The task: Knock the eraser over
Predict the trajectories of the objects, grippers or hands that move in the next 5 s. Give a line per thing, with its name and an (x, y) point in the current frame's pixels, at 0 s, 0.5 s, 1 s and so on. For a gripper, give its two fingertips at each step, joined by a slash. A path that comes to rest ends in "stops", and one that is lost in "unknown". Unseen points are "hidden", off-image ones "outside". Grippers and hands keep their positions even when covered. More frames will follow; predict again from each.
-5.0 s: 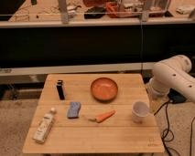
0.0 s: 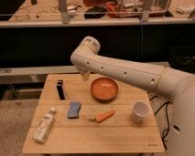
robot's right gripper: (85, 81)/(76, 62) (80, 81)/(71, 62) (78, 81)/(71, 66) (75, 81)/(69, 67) (69, 77)/(67, 71) (64, 76)/(63, 73) (61, 76)/(60, 75) (58, 76)/(57, 75) (55, 75)/(55, 74) (59, 74)/(58, 73) (61, 73)/(60, 72)

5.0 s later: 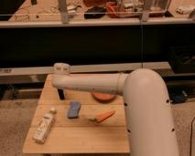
robot's right gripper: (61, 73)/(60, 72) (63, 72)/(62, 71) (64, 72)/(63, 71) (65, 71)/(65, 70) (68, 70)/(68, 69) (69, 69)/(68, 68) (68, 69)/(68, 67) (67, 68)/(66, 67) (67, 68)/(66, 66) (66, 67)/(65, 66) (65, 66)/(65, 65)

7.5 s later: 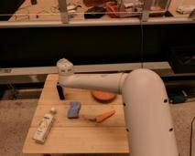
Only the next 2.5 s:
robot's right gripper: (63, 64)/(62, 63) (63, 64)/(63, 63) (63, 63)/(63, 62) (63, 65)/(61, 62) (64, 70)/(63, 69) (67, 73)/(66, 72)

